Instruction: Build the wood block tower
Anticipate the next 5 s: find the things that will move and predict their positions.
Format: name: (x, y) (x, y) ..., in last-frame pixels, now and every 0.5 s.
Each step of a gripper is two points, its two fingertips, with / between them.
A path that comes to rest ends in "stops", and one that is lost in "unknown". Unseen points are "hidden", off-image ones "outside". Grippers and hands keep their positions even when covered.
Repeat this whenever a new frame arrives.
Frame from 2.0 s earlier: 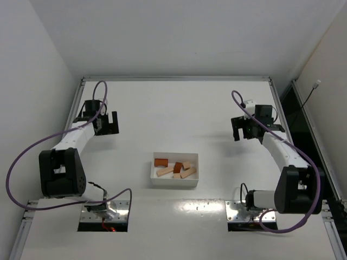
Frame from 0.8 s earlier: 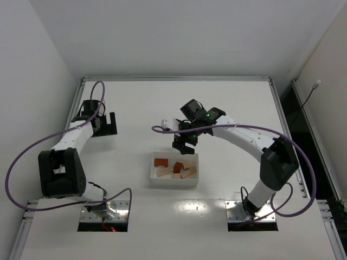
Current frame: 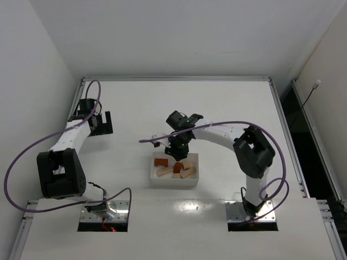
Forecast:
white plastic bin: (175, 170) (177, 147) (182, 115) (177, 119) (177, 124) (175, 117) (185, 109) (221, 85) (231, 102) (245, 106) (253, 104)
red-brown wood block: (161, 162) (165, 140) (170, 113) hidden (158, 146) stops
red-brown notched wood block: (178, 167) (182, 147) hidden hidden hidden (163, 144) stops
long light wood block: (165, 171) (168, 150) hidden hidden hidden hidden hidden (169, 136) stops
long light wood block: (188, 173) (190, 155) hidden (183, 124) (183, 131) hidden hidden (187, 149) stops
light wood cube: (187, 165) (190, 147) hidden hidden hidden hidden hidden (183, 160) stops
light wood cube: (177, 176) (178, 157) hidden hidden hidden hidden hidden (170, 142) stops
robot's left gripper: (91, 135)/(109, 133) (89, 132)/(108, 129) (83, 128)/(102, 124) (79, 131)/(98, 127) (81, 132)/(100, 127) (82, 129)/(101, 124) (82, 129)/(101, 124) (83, 129)/(102, 124) (89, 126)/(107, 122) (96, 123)/(113, 119) (96, 122)/(113, 118)
robot's right gripper: (177, 160)/(176, 158) (182, 136)/(182, 136) (186, 107)/(186, 107) (176, 112)/(176, 112) (172, 119)/(172, 119) (171, 111)/(171, 111) (174, 104)/(174, 104) (227, 81)/(227, 81) (237, 95)/(237, 95) (258, 100)/(258, 100) (264, 101)/(264, 101)

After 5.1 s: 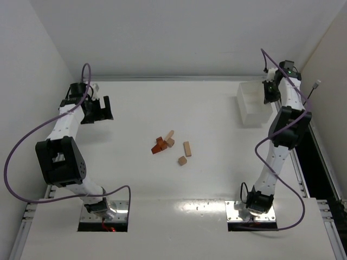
robot's left gripper: (96, 122)/(113, 118) (96, 122)/(113, 119) (98, 122)/(115, 119) (99, 123)/(116, 119) (99, 126)/(117, 123) (96, 126)/(114, 123) stops
robot's right gripper: (264, 102)/(264, 102) (261, 102)/(266, 101) (255, 101)/(266, 100) (240, 106)/(250, 102) (200, 126)/(205, 117) (192, 135)/(199, 128) (185, 140)/(191, 133) (189, 151)/(196, 146) (182, 148)/(189, 144) (186, 151)/(193, 148) (186, 147)/(189, 146)

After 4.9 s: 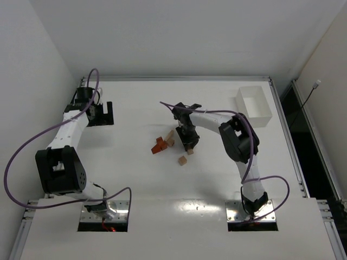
long light wood block: (189, 148) (188, 133) stops
robot's left gripper: (94, 125)/(112, 124) (93, 126)/(111, 124) (92, 127)/(111, 126) (94, 131)/(112, 130) (99, 128)/(117, 128) (116, 120)/(131, 121) (156, 127)/(165, 130) (166, 132)/(173, 135) (165, 137)/(170, 139) (169, 133)/(170, 133) (172, 135)/(173, 135)
robot's right gripper: (187, 150)/(190, 149) (187, 133)/(189, 133) (184, 134)/(190, 134) (181, 117)/(187, 111) (179, 127)/(180, 112) (179, 128)/(178, 116) (218, 120)/(228, 108) (235, 121)/(248, 113) (236, 121)/(249, 114) (234, 121)/(247, 114) (227, 124)/(240, 118)

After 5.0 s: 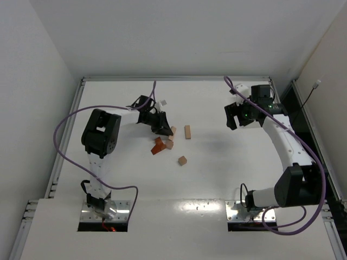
long light wood block: (188, 132) (188, 132) (188, 132) (188, 132) (188, 132) (188, 132) (188, 132) (186, 133) (186, 132) (180, 135) (177, 135)
robot's left gripper: (172, 135)/(173, 135) (175, 134)/(176, 133) (168, 128)/(172, 127) (153, 124)/(153, 124) (150, 128)/(151, 128) (137, 123)/(141, 123) (134, 123)/(138, 123) stops
robot's right gripper: (227, 124)/(240, 118) (227, 123)/(239, 117) (226, 122)/(238, 116) (215, 123)/(215, 122) (206, 127)/(206, 127) (195, 130)/(195, 130) (193, 131)/(193, 131) (191, 133)/(192, 133) (189, 130)/(190, 129) (184, 133)/(187, 132) (182, 134)/(187, 132)

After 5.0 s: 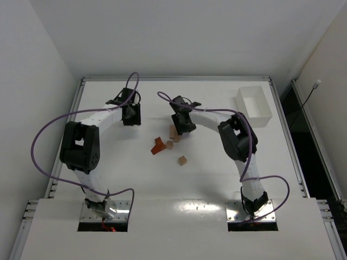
robot's left gripper: (135, 125)/(139, 124) (140, 128)/(144, 128) (142, 130)/(143, 130) (138, 128)/(139, 128) stops
robot's right gripper: (182, 134)/(187, 132) (188, 126)/(192, 125) (184, 146)/(184, 146) (175, 145)/(175, 145) (175, 147)/(175, 147) (175, 148)/(175, 148) (176, 148)/(176, 147) (176, 147)/(177, 145) (176, 147)/(177, 144) (177, 145)/(177, 142) (178, 144)/(178, 144)

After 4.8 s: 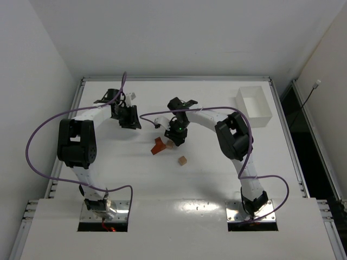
robot's left gripper: (138, 128)/(141, 128) (138, 128)/(141, 128) (136, 127)/(138, 127) (130, 128)/(132, 128) (129, 132)/(135, 132) (124, 131)/(137, 131) (120, 129)/(133, 128) stops
robot's right gripper: (177, 145)/(178, 142) (179, 151)/(179, 151) (187, 141)/(187, 141) (188, 134)/(188, 134) (186, 137)/(186, 137) (182, 152)/(183, 142) (167, 144)/(168, 139) (167, 146)/(169, 140) (169, 149)/(171, 143) stops

